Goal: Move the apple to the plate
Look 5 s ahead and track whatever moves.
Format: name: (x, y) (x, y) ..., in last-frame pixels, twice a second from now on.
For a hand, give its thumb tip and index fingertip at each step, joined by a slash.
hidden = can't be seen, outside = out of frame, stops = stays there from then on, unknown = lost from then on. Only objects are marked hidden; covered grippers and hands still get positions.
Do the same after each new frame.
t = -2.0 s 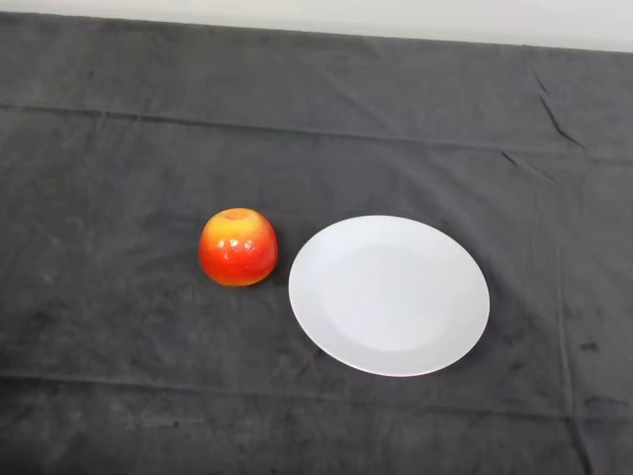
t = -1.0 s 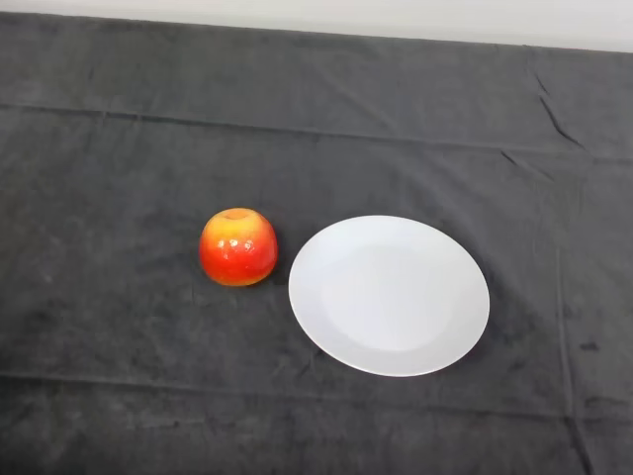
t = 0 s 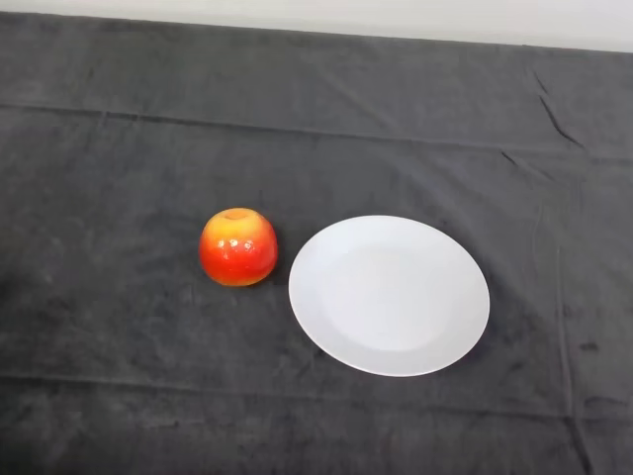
black robot hand: outside outside (20, 243)/(0, 109) (59, 231)/(0, 79) (111, 227)/(0, 57) (182, 249)/(55, 66) (226, 276)/(139, 88) (266, 280)/(213, 81) (271, 315)/(254, 119) (261, 328)/(245, 142) (257, 330)/(242, 162)

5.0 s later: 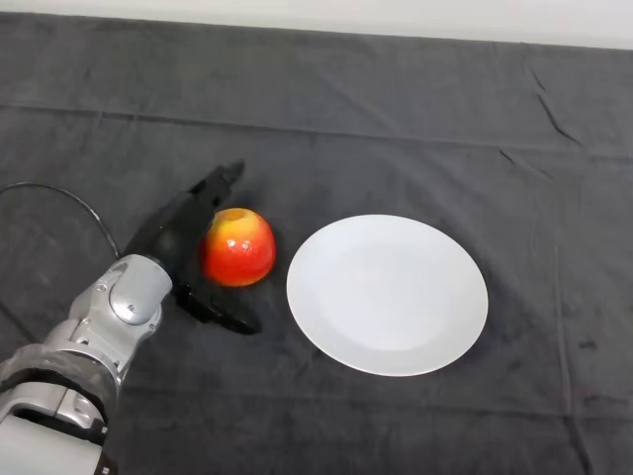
red and yellow apple: (237, 247) (238, 243) (240, 229) (292, 192) (349, 207) (396, 241) (398, 301) (397, 292) (394, 302) stops
black robot hand: (257, 330)/(242, 162) (265, 291)/(270, 204) (270, 279)/(273, 191) (316, 242)/(325, 149) (363, 264)/(394, 168) (398, 304)/(453, 211) (391, 361)/(458, 279) (383, 363)/(458, 242) (360, 365)/(451, 193) (340, 283)/(379, 71) (295, 199)/(247, 0)

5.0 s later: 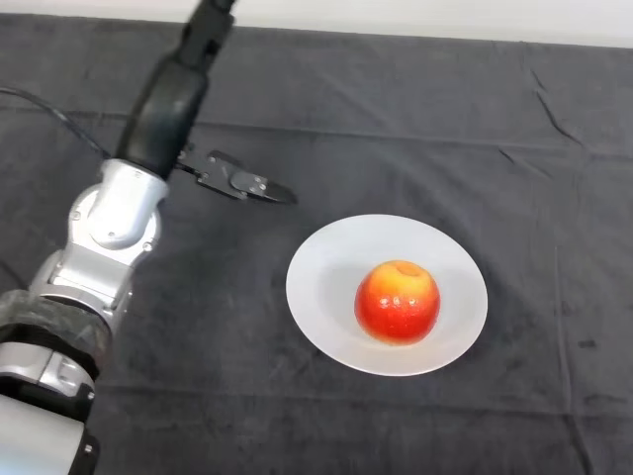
black robot hand: (295, 199)/(247, 0) (212, 156)/(83, 0) (120, 160)/(0, 0) (29, 141)/(0, 0) outside outside outside outside outside outside outside

